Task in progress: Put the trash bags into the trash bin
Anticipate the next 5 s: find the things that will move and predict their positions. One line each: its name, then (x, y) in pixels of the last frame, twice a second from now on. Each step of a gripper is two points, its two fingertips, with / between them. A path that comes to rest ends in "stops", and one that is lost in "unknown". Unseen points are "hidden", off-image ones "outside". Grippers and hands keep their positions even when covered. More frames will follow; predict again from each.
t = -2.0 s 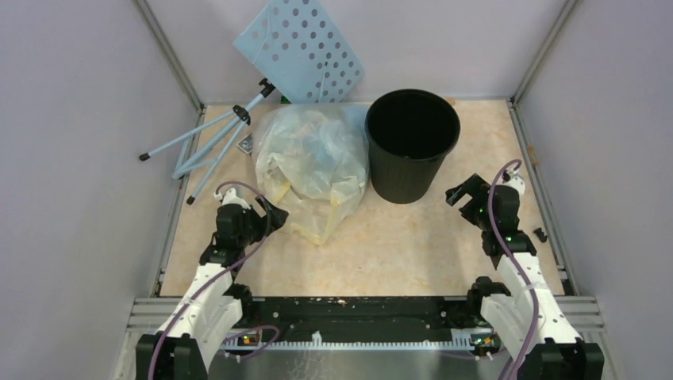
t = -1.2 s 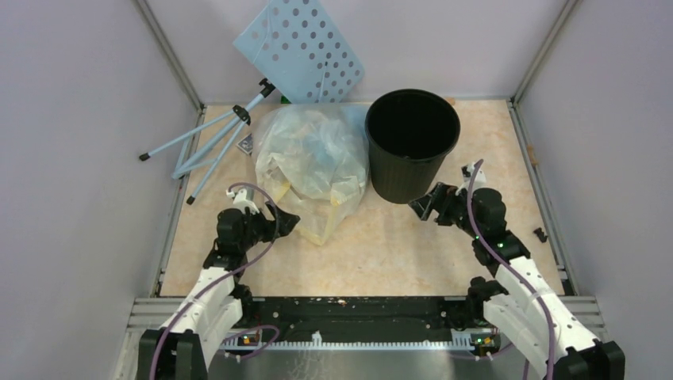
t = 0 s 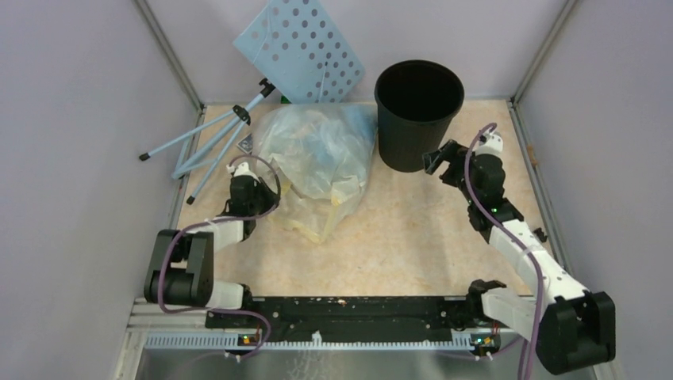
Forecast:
large clear bag with yellow rim: (316, 167) (326, 170) (327, 170) (328, 169) (329, 169) stops
blue plastic bag with white lettering: (325, 155) (341, 156) (343, 156) (343, 156) (344, 157) (345, 158) (347, 159) (349, 162) stops
robot's left gripper: (276, 198)/(279, 197) (314, 214)/(314, 214) (290, 225)/(309, 222) (308, 204)/(327, 203) (317, 202)/(340, 197) (319, 183)/(319, 183) (333, 159)/(333, 159) (333, 159)/(333, 159) (312, 164)/(337, 166) (320, 173)/(349, 188) (297, 159)/(327, 163)
robot's right gripper: (424, 155)/(448, 164) (377, 205)/(401, 200) (381, 207)/(406, 202) (404, 193)/(409, 193) (381, 195)/(407, 189) (390, 195)/(390, 195) (380, 190)/(398, 182) (339, 189)/(347, 177) (356, 160)/(356, 159) (349, 149)/(349, 149) (349, 149)/(349, 149)

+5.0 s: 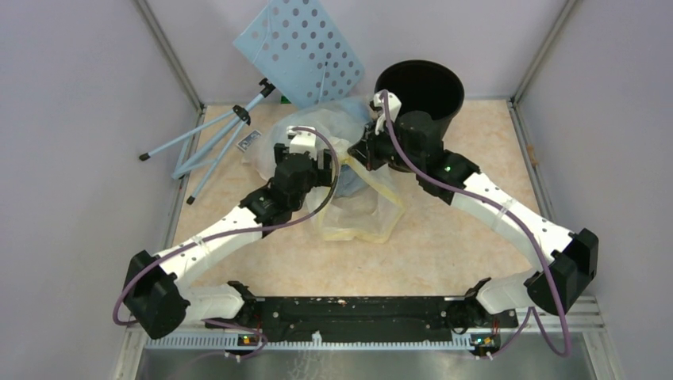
blue plastic bag with white lettering: (350, 167) (352, 168) (352, 168) (353, 169) (354, 170) (354, 170) (353, 170) (352, 172) (352, 175) (355, 186) (367, 203)
robot's left gripper: (297, 160)/(327, 163) (298, 148)/(309, 149) (326, 155)/(349, 172) (343, 144)/(343, 144) (338, 144)/(338, 144) (341, 161)/(341, 161) (332, 172)/(332, 172) (331, 182)/(331, 182) (327, 179)/(327, 179) (325, 181)/(325, 181) (328, 188)/(328, 188)
robot's right gripper: (348, 150)/(349, 149) (365, 142)/(365, 142) (358, 145)/(359, 145) (361, 146)/(370, 142) (363, 191)/(374, 180) (363, 200)/(364, 200) (346, 183)/(367, 187) (347, 172)/(364, 183) (360, 172)/(360, 173) (357, 177)/(358, 177) (377, 193)/(377, 193)

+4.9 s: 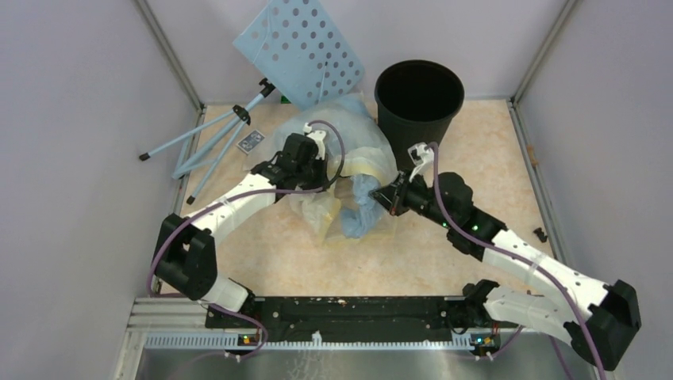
large clear bag with yellow rim: (333, 164) (336, 167) (327, 170) (318, 174) (313, 177) (312, 180) (306, 178) (291, 175) (285, 174) stops
blue plastic bag with white lettering: (362, 204) (391, 198) (394, 191) (396, 184) (394, 190) (387, 204) (393, 206) (403, 207) (384, 217) (375, 222) (376, 223)
robot's left gripper: (329, 185)/(329, 185) (323, 205)/(323, 205) (314, 206)/(314, 206) (292, 211)/(292, 211) (255, 195)/(257, 194) (283, 152)/(302, 150) (356, 178)/(373, 181) (294, 198)/(313, 191) (277, 188)/(299, 182) (342, 201)/(357, 207) (348, 221)/(359, 222)
robot's right gripper: (370, 192)/(370, 191) (403, 184)/(404, 184) (384, 203)/(384, 203) (389, 172)/(390, 172) (415, 180)/(416, 180) (377, 200)/(378, 199) (423, 192)/(423, 192) (408, 195)/(409, 195) (371, 207)/(388, 202) (378, 224)/(391, 220) (368, 229)/(375, 227)

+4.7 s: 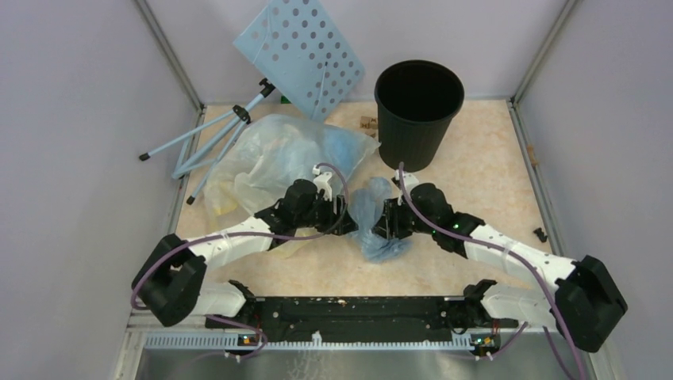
blue plastic bag with white lettering: (376, 222) (375, 225) (373, 228) (370, 231) (372, 231) (378, 232) (382, 234) (382, 233) (381, 237) (377, 246) (378, 238)
robot's left gripper: (345, 224)/(358, 226) (349, 224)/(356, 224) (338, 233)/(344, 233) (330, 234)/(336, 234) (334, 233)/(342, 234) (340, 228)/(357, 231) (348, 232)/(371, 235) (369, 229)/(369, 229) (363, 232)/(363, 232) (361, 240)/(361, 240) (368, 235)/(368, 235)
robot's right gripper: (373, 229)/(382, 226) (370, 228)/(370, 228) (376, 225)/(377, 225) (392, 226)/(410, 229) (382, 235)/(395, 233) (382, 238)/(388, 236) (390, 230)/(409, 228) (391, 235)/(406, 234) (405, 220)/(417, 222) (401, 214)/(418, 222) (400, 208)/(405, 210)

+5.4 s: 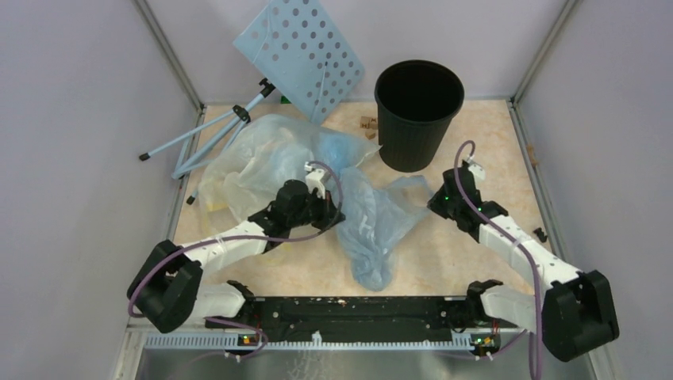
blue plastic bag with white lettering: (376, 222) (385, 222) (388, 222) (388, 219) (386, 219) (386, 223) (386, 225) (385, 226) (383, 230) (379, 241) (378, 220)
robot's left gripper: (345, 217)/(345, 217) (333, 196)/(352, 201) (351, 237)/(371, 247) (358, 248)/(358, 248) (312, 237)/(312, 237) (303, 226)/(323, 225) (338, 195)/(360, 204) (366, 165)/(389, 178) (388, 181)/(404, 192) (396, 198)/(396, 198) (397, 184)/(397, 184)
robot's right gripper: (431, 201)/(431, 202) (444, 199)/(444, 199) (442, 200)/(442, 200) (448, 201)/(448, 201) (482, 200)/(482, 200) (457, 199)/(462, 202) (446, 189)/(473, 200) (445, 186)/(467, 194) (449, 205)/(450, 206) (428, 193)/(431, 193) (408, 178)/(421, 187)

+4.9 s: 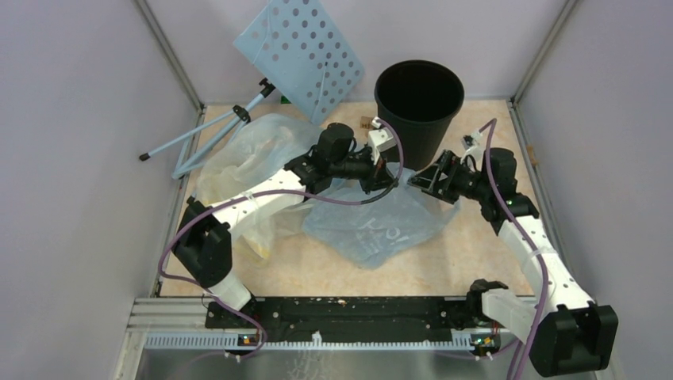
blue plastic bag with white lettering: (379, 219) (376, 221) (377, 224) (389, 227) (395, 230) (398, 232) (404, 231) (406, 229) (411, 229) stops
robot's left gripper: (398, 183)/(398, 183) (399, 186)/(399, 186) (403, 190)/(403, 190) (388, 180)/(400, 203) (345, 205)/(366, 221) (334, 226)/(352, 233) (340, 242)/(341, 242) (345, 187)/(358, 188) (344, 227)/(363, 230) (357, 233)/(367, 233) (362, 228)/(362, 228)
robot's right gripper: (408, 180)/(421, 188) (418, 164)/(428, 185) (413, 169)/(416, 192) (416, 174)/(416, 174) (412, 175)/(428, 186) (414, 202)/(436, 204) (403, 228)/(418, 229) (403, 222)/(427, 226) (409, 219)/(434, 225) (423, 212)/(450, 220) (426, 218)/(453, 228)

